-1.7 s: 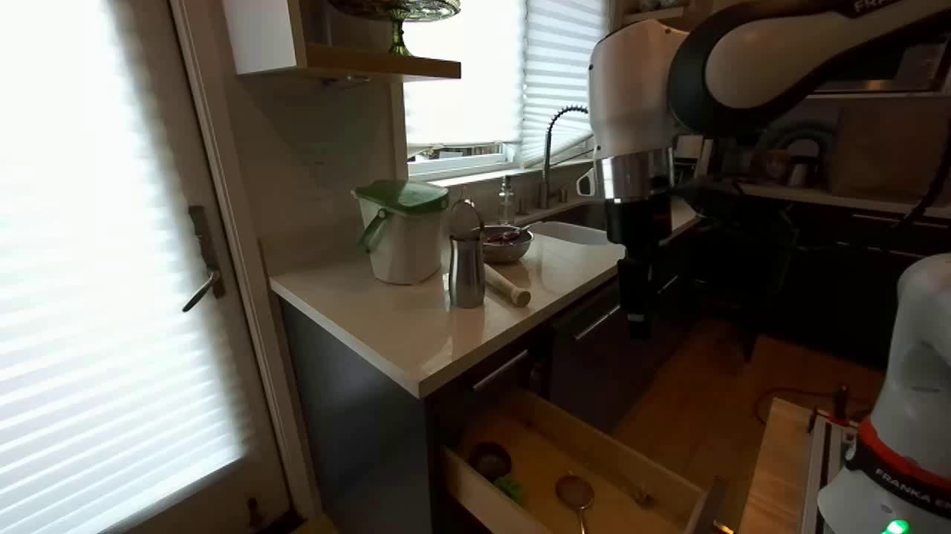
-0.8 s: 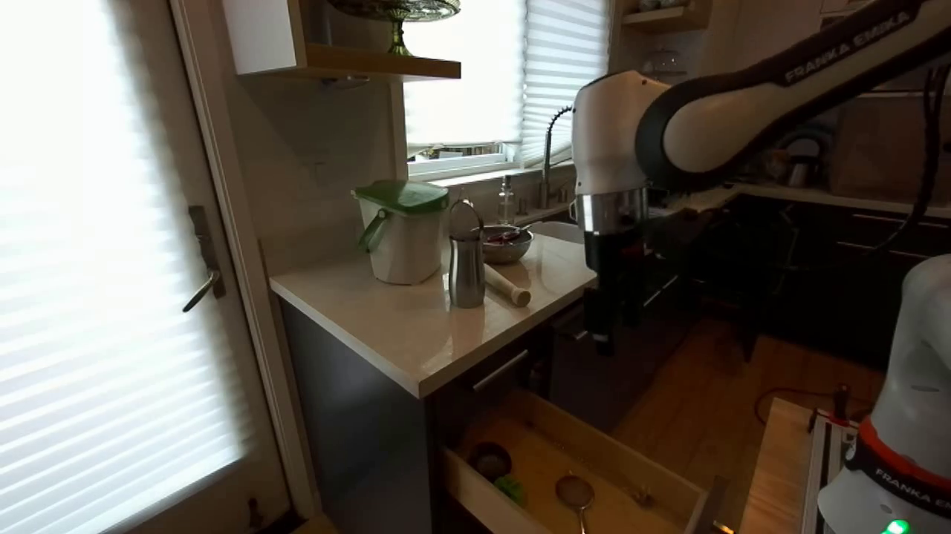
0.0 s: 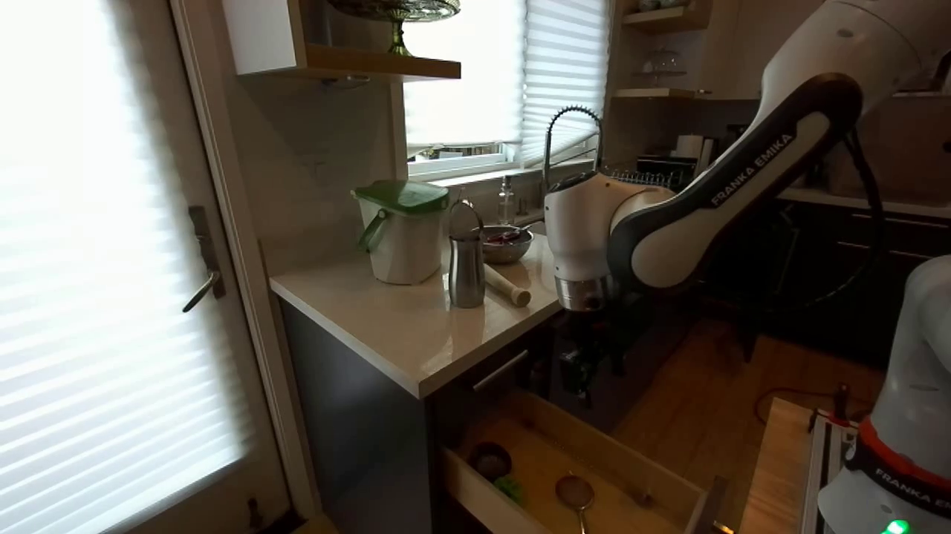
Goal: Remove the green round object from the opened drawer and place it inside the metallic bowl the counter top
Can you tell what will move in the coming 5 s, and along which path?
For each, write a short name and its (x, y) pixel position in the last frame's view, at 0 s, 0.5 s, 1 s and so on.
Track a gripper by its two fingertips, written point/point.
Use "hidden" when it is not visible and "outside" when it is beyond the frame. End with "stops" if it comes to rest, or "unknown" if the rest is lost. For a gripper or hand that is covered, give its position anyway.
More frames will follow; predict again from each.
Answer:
green leafy toy: (508, 488) (508, 488) (508, 488) (508, 488) (508, 488) (508, 488) (508, 488) (508, 488) (509, 487) (514, 479) (529, 439)
gripper: (616, 373)/(586, 403) (580, 378)/(543, 392) (592, 384)/(552, 386) (586, 370)/(545, 367) (628, 420)/(581, 419) (630, 459)/(582, 458) (581, 468)/(535, 456) (550, 486)/(510, 472) (528, 494)/(494, 479) (521, 500)/(494, 488) (558, 479)/(528, 470)

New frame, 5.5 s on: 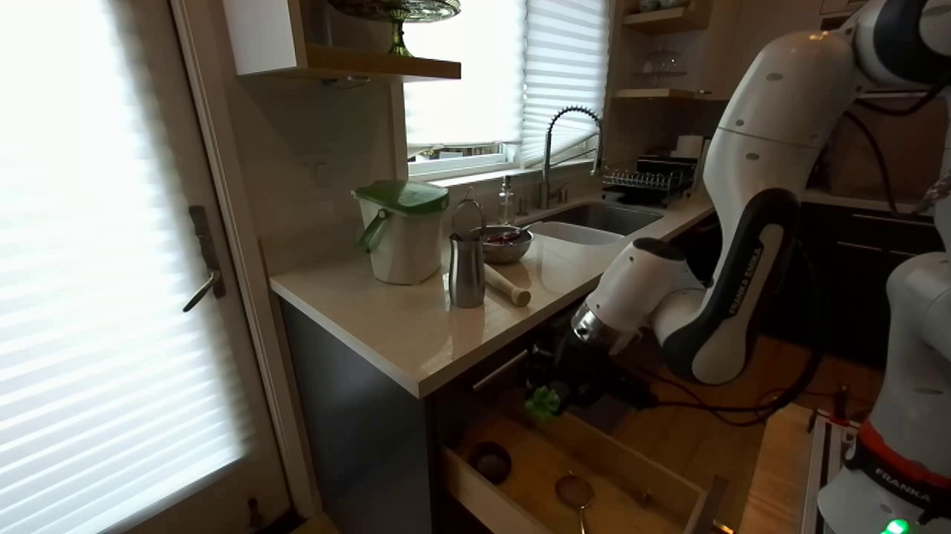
green leafy toy: (542, 402) (532, 310) (537, 285) (540, 252) (542, 217) (512, 204) (501, 200) (495, 225) (494, 235) stops
gripper: (556, 413)/(528, 400) (544, 297)/(525, 276) (545, 298)/(527, 277) (548, 223)/(538, 200) (543, 227)/(534, 204) (513, 213)/(506, 193) (502, 211)/(496, 192) (492, 221)/(488, 201) (508, 201)/(500, 174) (531, 168)/(514, 141) (497, 134)/(475, 100)

